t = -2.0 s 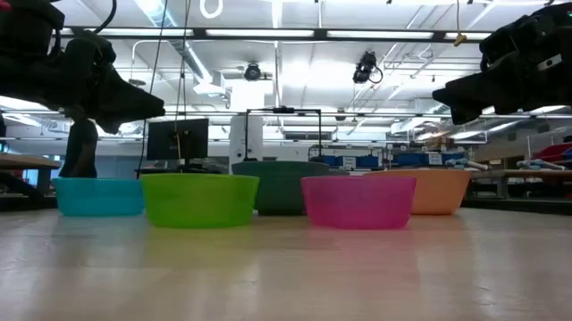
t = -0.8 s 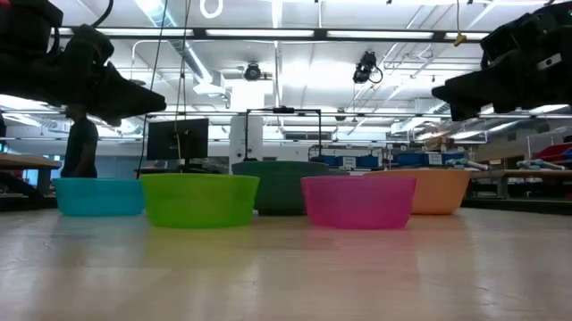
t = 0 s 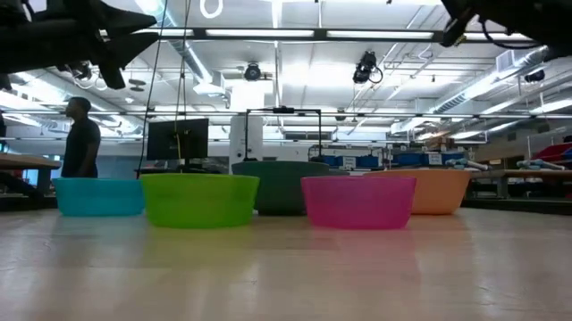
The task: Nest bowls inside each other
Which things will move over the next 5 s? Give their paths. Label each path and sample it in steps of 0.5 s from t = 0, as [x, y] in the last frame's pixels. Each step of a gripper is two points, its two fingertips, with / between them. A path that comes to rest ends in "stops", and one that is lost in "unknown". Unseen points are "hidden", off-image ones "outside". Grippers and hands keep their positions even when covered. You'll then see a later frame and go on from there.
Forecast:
dark green bowl: [281, 188] [281, 188] [281, 188] [284, 189] [287, 189] [317, 144] [382, 135] [412, 178] [412, 187] stops
pink bowl: [358, 202] [358, 202] [358, 202] [358, 202] [358, 202] [387, 203] [407, 203] stops
robot's left gripper: [158, 35]/[155, 20] [168, 50]/[167, 36] [187, 54]/[190, 47] [205, 69]/[210, 63] [205, 69]/[210, 64] [205, 69]/[210, 64] [206, 68]/[212, 63] [207, 67]/[213, 61] [208, 67]/[213, 61] [222, 51]/[228, 45] [216, 58]/[222, 52]
robot's right gripper: outside [348, 29]/[351, 36] [352, 97]/[359, 101] [315, 158]/[328, 163] [311, 189]/[323, 191] [318, 139]/[319, 139] [419, 113]/[419, 113] [426, 170]/[430, 170] [400, 136]/[412, 138] [292, 127]/[300, 130] [282, 158]/[290, 159]

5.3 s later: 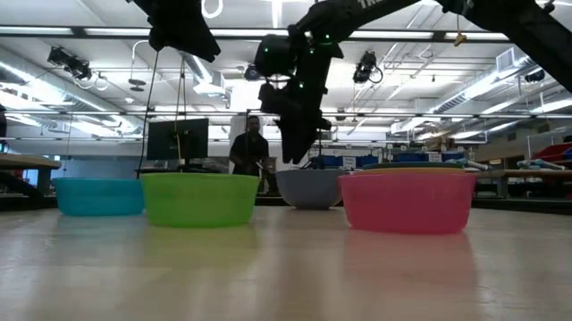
gray bowl: [312, 189] [315, 178] [349, 139] [394, 117] [399, 140] [404, 164] [406, 174] stops
pink bowl: [407, 203] [407, 203] [407, 203] [407, 203] [407, 203] [407, 203] [408, 203] [410, 203] [412, 203] [413, 203] [398, 153]
robot's left gripper: [215, 60]/[220, 54] [215, 60]/[220, 54] [215, 60]/[220, 54] [215, 59]/[220, 53] [214, 60]/[219, 53] [213, 61]/[218, 54] [211, 49]/[213, 38] [202, 40]/[200, 27] [202, 39]/[200, 25] [202, 39]/[201, 25] [209, 33]/[209, 19]
robot's right gripper: [286, 163]/[294, 164] [295, 196]/[299, 194] [337, 107]/[337, 107] [392, 143]/[392, 143] [387, 158]/[391, 155] [389, 92]/[394, 103] [433, 127]/[448, 135] [416, 187]/[434, 187] [427, 172]/[444, 172] [434, 222]/[452, 221] [421, 171]/[421, 171]

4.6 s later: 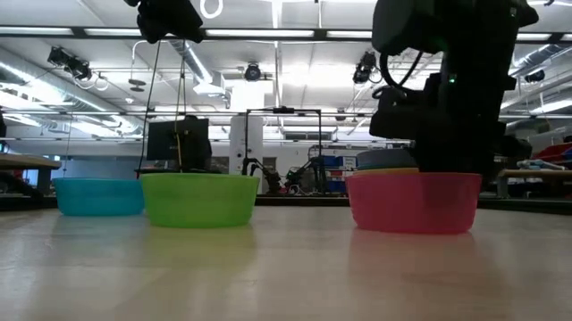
pink bowl: [413, 203] [394, 141] [398, 145] [401, 149] [404, 152] hidden hidden hidden hidden hidden hidden
robot's left gripper: [202, 39]/[201, 25] [218, 22]/[219, 6] [236, 15]/[240, 6] [204, 34]/[210, 27] [201, 33]/[208, 27] [198, 54]/[202, 42] [151, 140]/[147, 132] [163, 140]/[169, 131] [169, 171]/[181, 163] [179, 188]/[193, 180] [182, 148]/[192, 144]
robot's right gripper: [435, 223]/[447, 223] [411, 145]/[411, 145] [407, 121]/[407, 121] [416, 144]/[417, 144] [406, 147]/[411, 148] [423, 104]/[427, 103] [452, 61]/[457, 66] [462, 110]/[465, 112] [457, 108]/[458, 110] [458, 108]/[458, 110] [451, 105]/[452, 108]

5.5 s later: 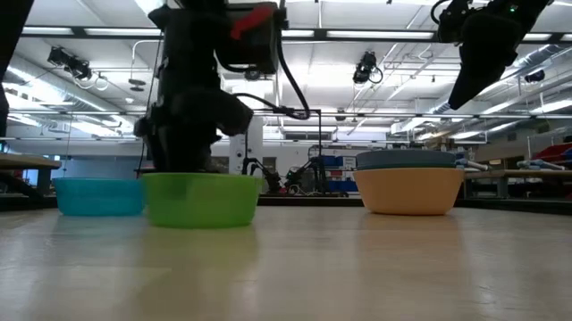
lime green bowl: [202, 201] [318, 107] hidden hidden hidden hidden hidden hidden hidden hidden hidden
purple bowl: hidden [209, 196] [209, 196] [209, 196] [209, 196] [209, 196] [209, 196] [209, 196] [209, 196] [213, 184] [212, 193]
robot's left gripper: [170, 199]/[178, 200] [298, 110]/[298, 110] [372, 116]/[372, 116] [368, 127]/[374, 123] [339, 42]/[344, 36] outside outside outside stops
robot's right gripper: [451, 104]/[452, 108] [446, 96]/[447, 98] [461, 33]/[461, 42] [457, 41]/[457, 50] [427, 54]/[429, 60] [274, 85]/[278, 93] [212, 142]/[215, 144] [211, 173]/[214, 174] [188, 163]/[192, 163] [208, 196]/[212, 194] [206, 198]/[212, 195]

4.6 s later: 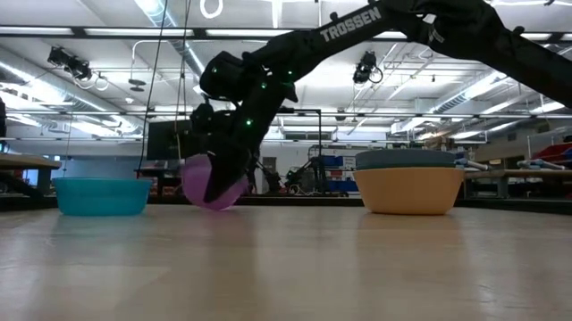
purple bowl: [214, 182] [212, 196] [245, 180] [313, 164] [382, 147] hidden hidden hidden hidden hidden hidden
turquoise bowl: [102, 196] [102, 196] [102, 196] [102, 196] [102, 196] [102, 196] [102, 196] [102, 196] [102, 196] [98, 196] [237, 113]
robot's left gripper: outside outside outside [183, 36]/[187, 34] [146, 109]/[147, 110] [147, 115]/[149, 116] [148, 115]/[150, 115] [102, 143]/[107, 143] [91, 160]/[98, 162] [83, 199]/[94, 203] [254, 107]/[254, 107]
robot's right gripper: [207, 201]/[213, 198] [210, 198]/[214, 196] [235, 186]/[235, 186] [337, 104]/[337, 104] [390, 118]/[390, 118] [398, 133]/[399, 138] [405, 96]/[405, 104] [419, 47]/[418, 60] [410, 83]/[409, 92] [397, 80]/[396, 91] [401, 71]/[401, 79]

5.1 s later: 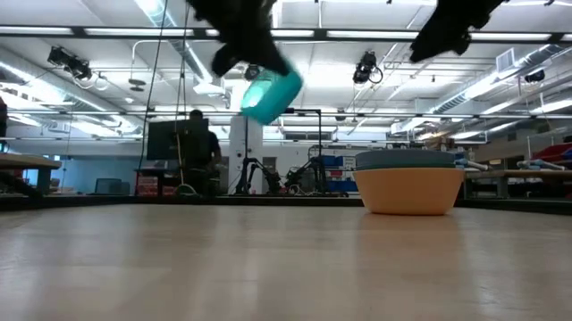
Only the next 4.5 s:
turquoise bowl: [272, 93] [354, 107] [391, 138] [399, 145] [398, 148] [397, 156] hidden hidden hidden hidden
robot's left gripper: [287, 75]/[287, 75] [383, 82]/[383, 82] [402, 116]/[404, 114] [398, 118]/[405, 111] [359, 19]/[364, 10] [351, 16]/[356, 7] outside outside outside outside
robot's right gripper: [411, 53]/[410, 62] outside outside [466, 6]/[459, 23] [415, 92]/[421, 98] [388, 101]/[394, 109] outside outside outside outside

